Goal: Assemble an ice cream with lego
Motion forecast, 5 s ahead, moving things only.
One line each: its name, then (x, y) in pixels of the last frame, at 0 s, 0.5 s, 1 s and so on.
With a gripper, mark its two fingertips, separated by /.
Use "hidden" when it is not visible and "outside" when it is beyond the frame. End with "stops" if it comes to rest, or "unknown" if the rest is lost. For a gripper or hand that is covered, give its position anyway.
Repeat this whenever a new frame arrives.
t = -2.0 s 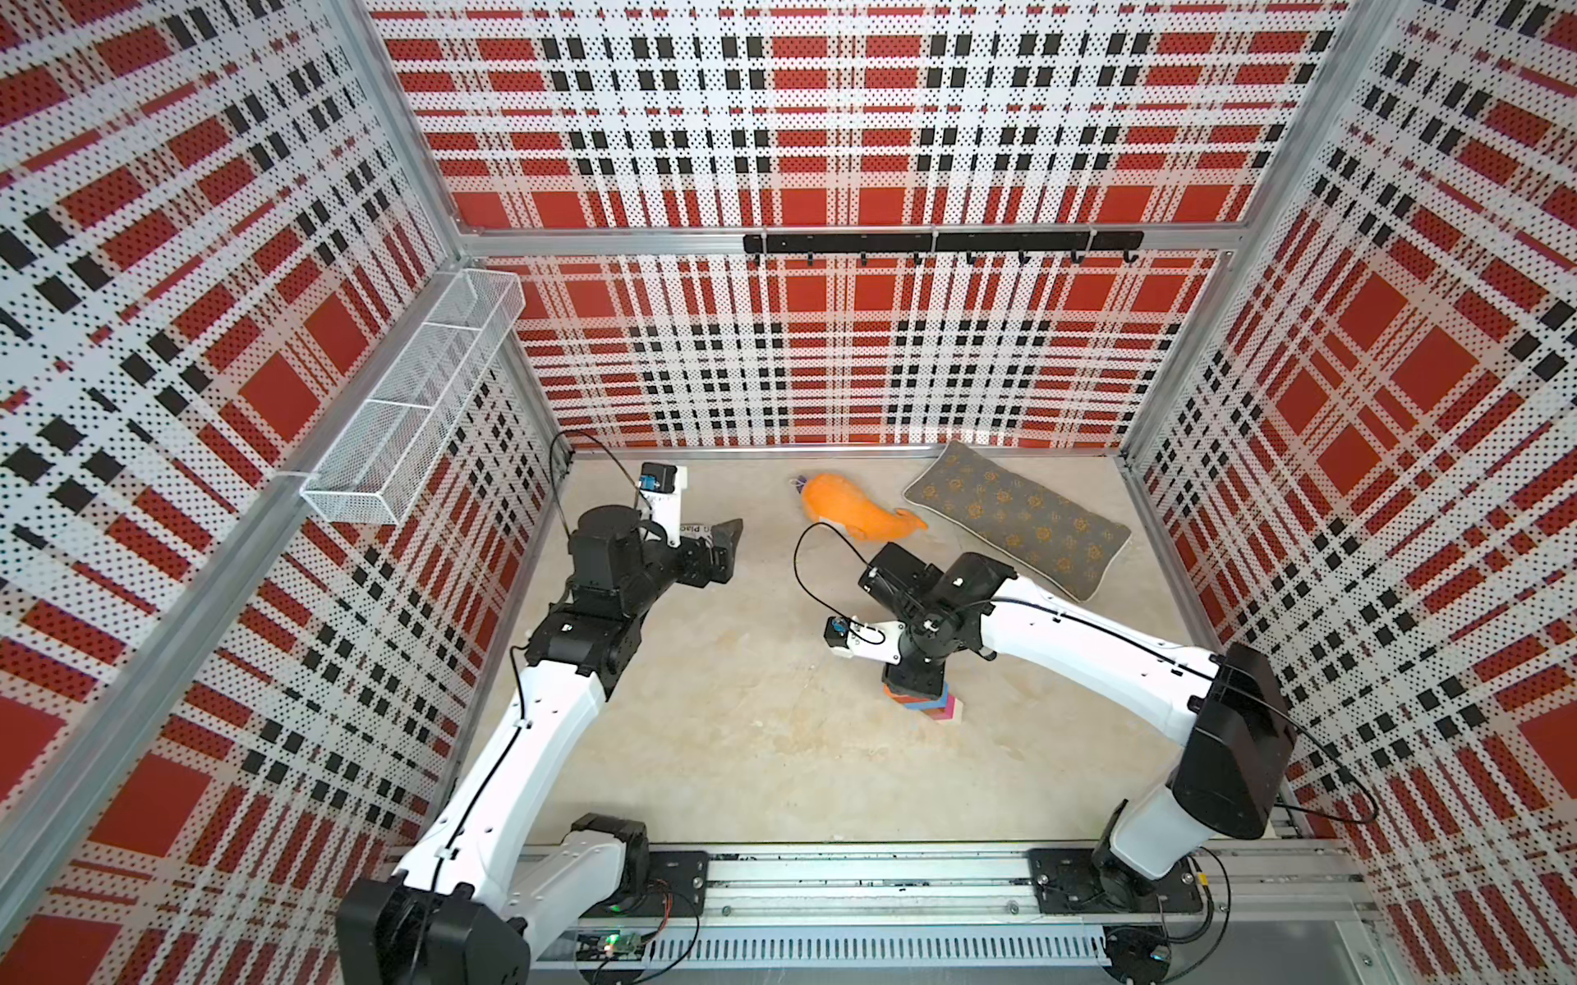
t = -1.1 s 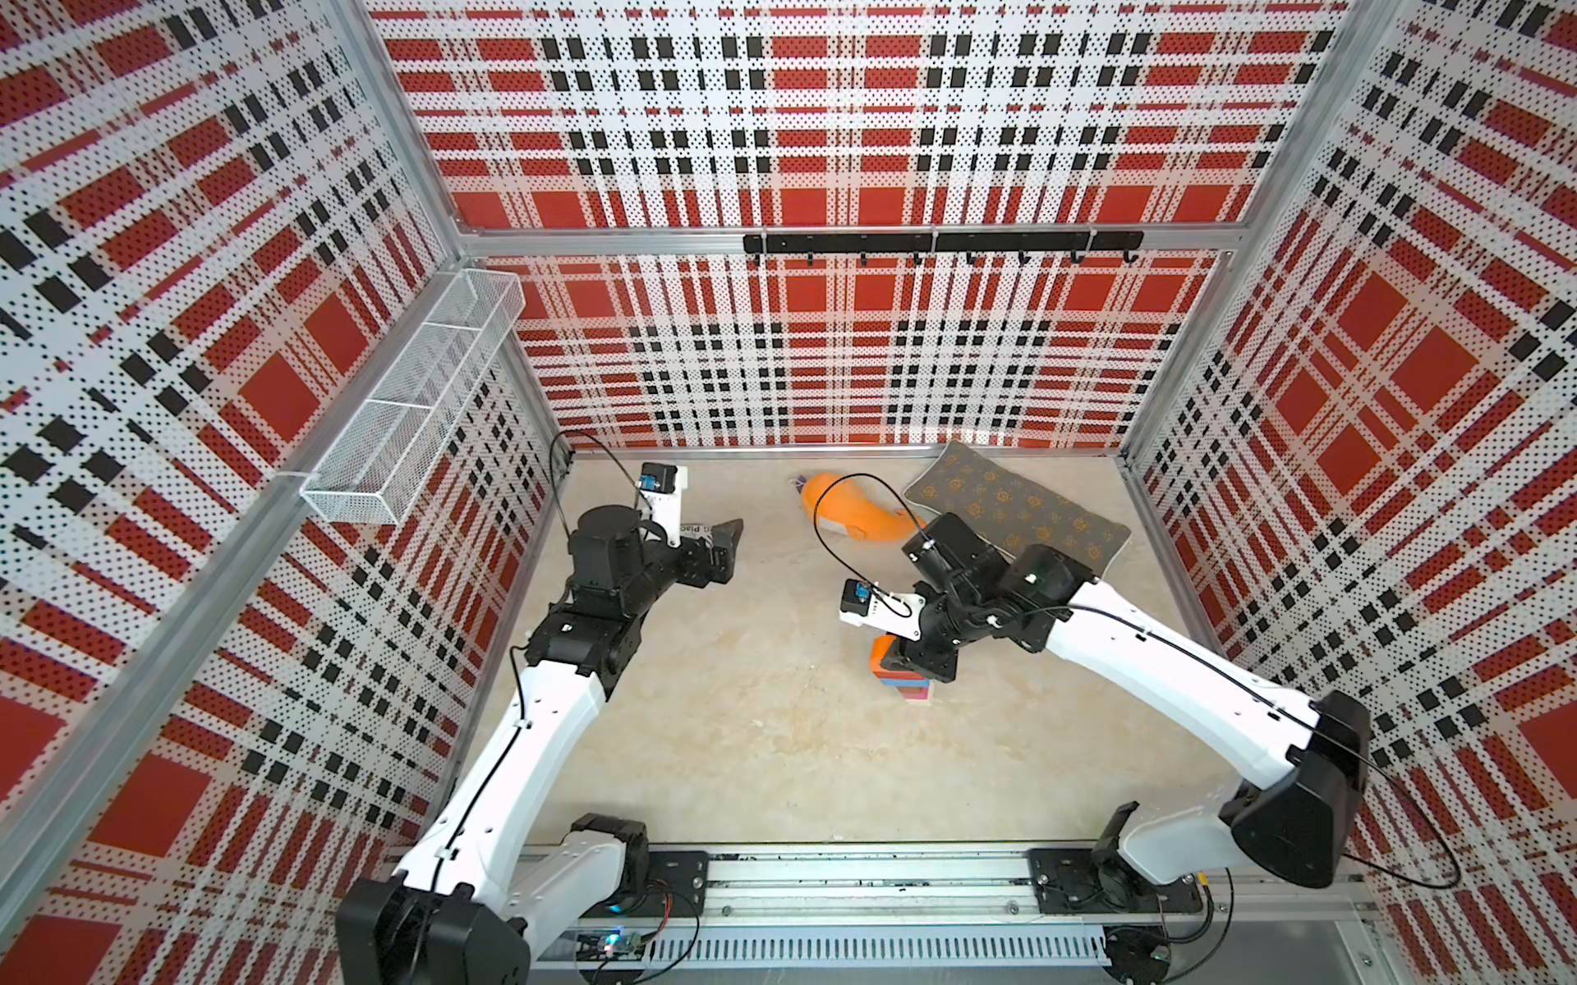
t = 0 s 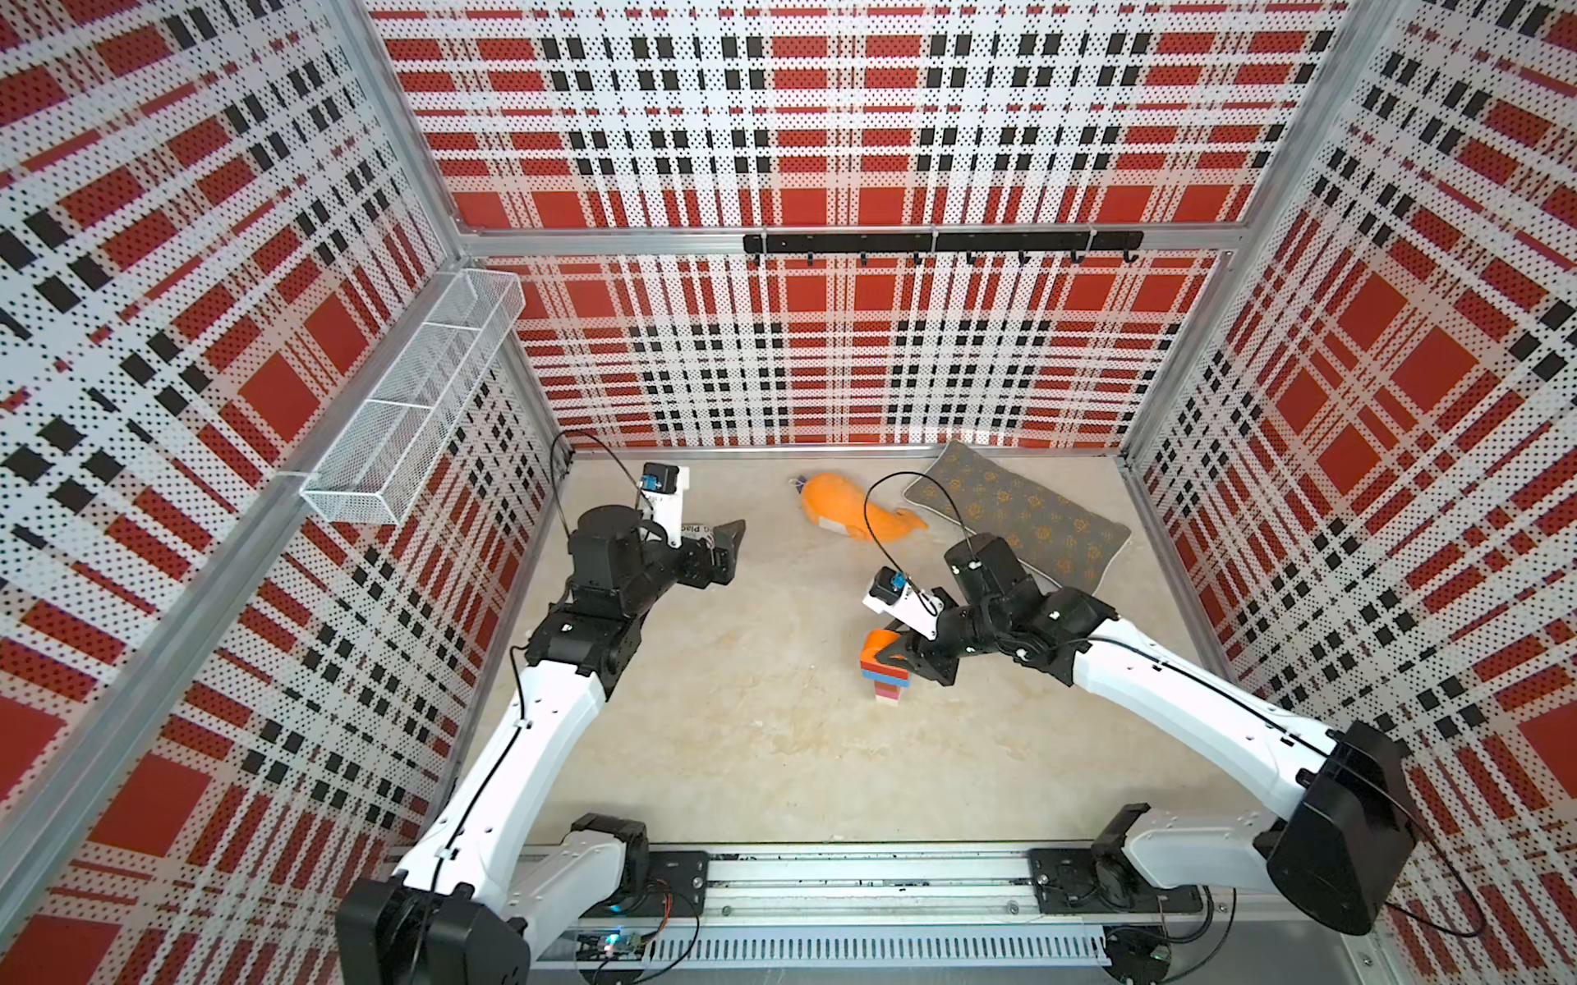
robot's left gripper: (680, 512)/(742, 525) (680, 513)/(742, 526) (680, 513)/(742, 526) (680, 513)/(742, 526) (680, 513)/(742, 526) (681, 513)/(743, 527) (688, 515)/(749, 530) (771, 588)/(833, 618) (801, 704)/(861, 744) (798, 719)/(854, 754) (830, 701)/(884, 739)
robot's right gripper: (878, 658)/(884, 637) (860, 662)/(867, 641) (859, 672)/(865, 650) (857, 667)/(865, 646) (860, 663)/(869, 642) (860, 667)/(874, 636) (867, 666)/(888, 625) (906, 618)/(943, 577) (943, 597)/(993, 562) (957, 596)/(1010, 563) (960, 591)/(1014, 558)

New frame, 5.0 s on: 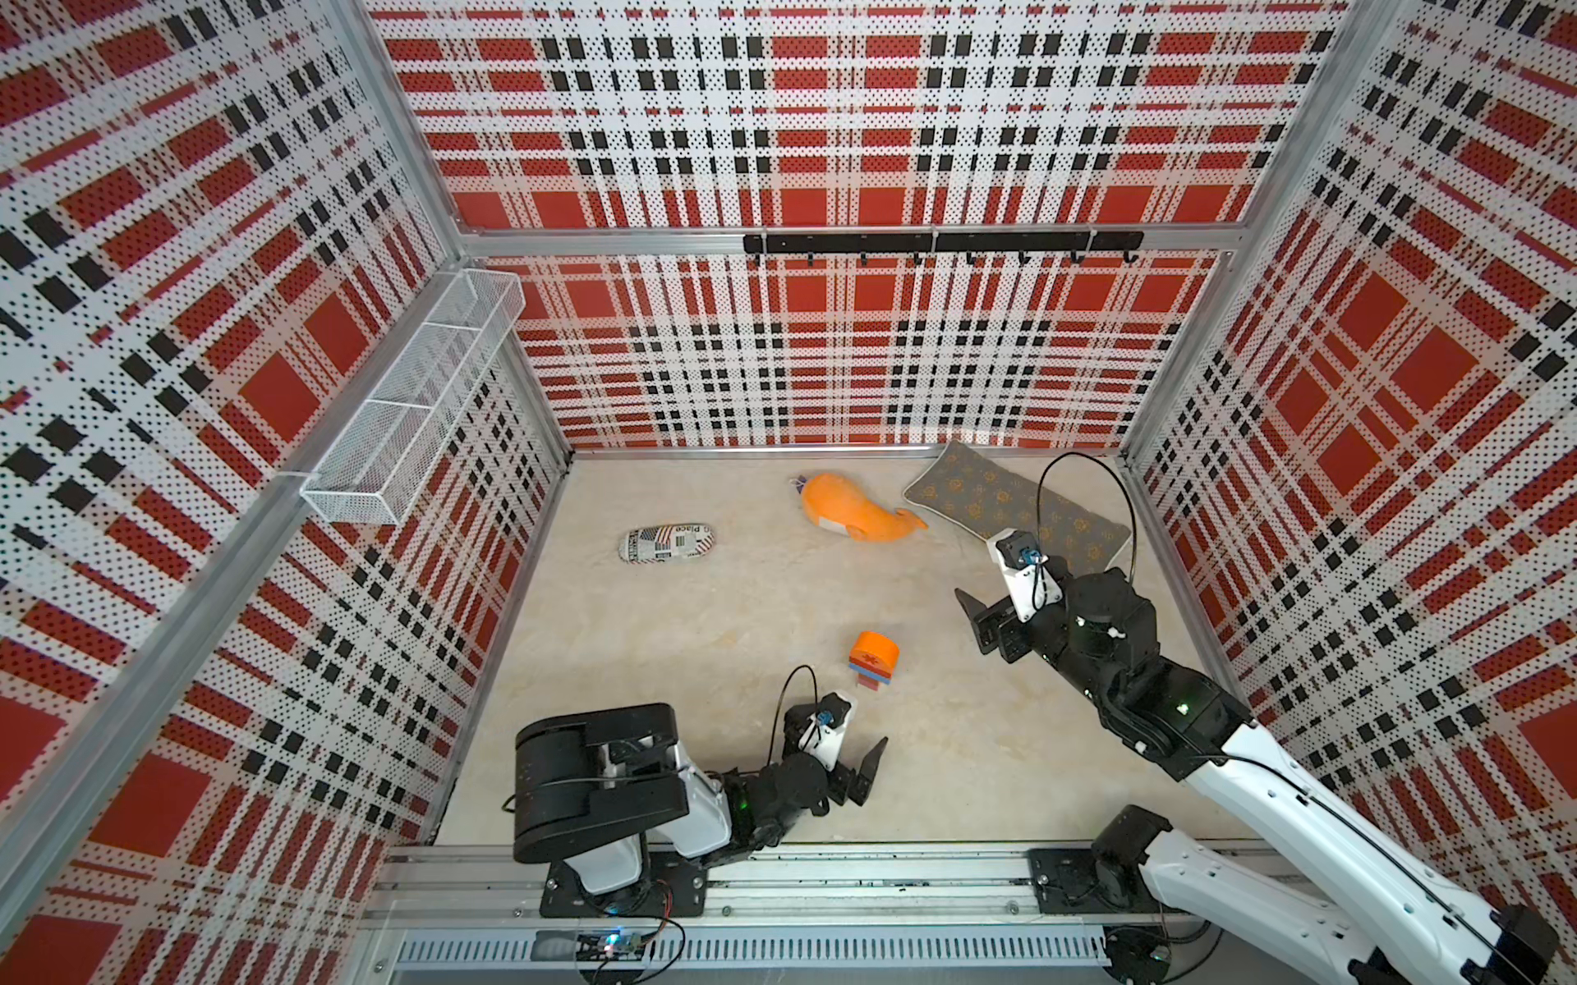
multicolored lego ice cream with orange top: (872, 657) (872, 657) (872, 657) (872, 657) (872, 657) (864, 656) (856, 655) (874, 640) (892, 630) hidden (845, 645)
robot's left gripper: (830, 702)/(884, 740) (837, 689)/(889, 724) (842, 678)/(890, 705) (842, 666)/(888, 688) (843, 660)/(886, 679) (852, 661)/(880, 673) (837, 669)/(857, 678) (869, 656)/(891, 664) (863, 671)/(886, 673) (834, 673)/(855, 675) (823, 677)/(856, 682)
robot's right gripper: (959, 591)/(1013, 558) (966, 592)/(1021, 560) (969, 603)/(1023, 571) (968, 607)/(1022, 574) (964, 609)/(1017, 576) (962, 613)/(1013, 580) (965, 612)/(1017, 579) (992, 602)/(1054, 581) (1030, 585)/(1090, 582) (1022, 589)/(1079, 585) (1021, 589)/(1077, 586)

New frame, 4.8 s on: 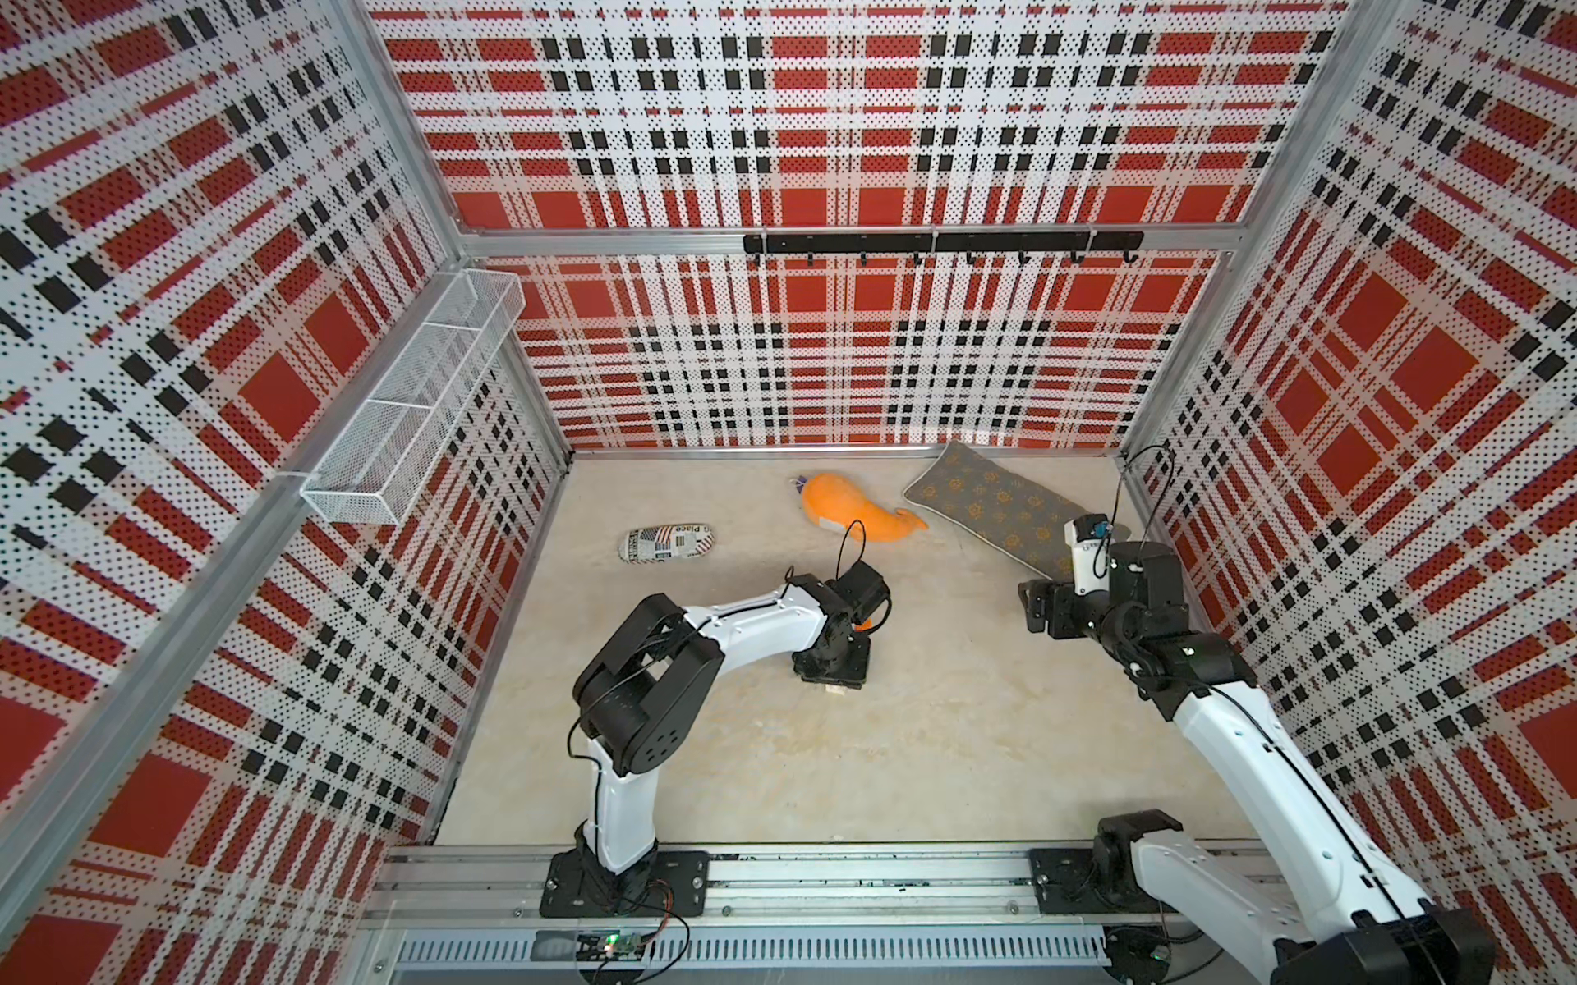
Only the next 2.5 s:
robot's left gripper: (826, 678)/(853, 681) (818, 680)/(861, 686) (740, 588)/(791, 581) (575, 613)/(620, 590) (612, 580)/(669, 570) (608, 572)/(670, 562)

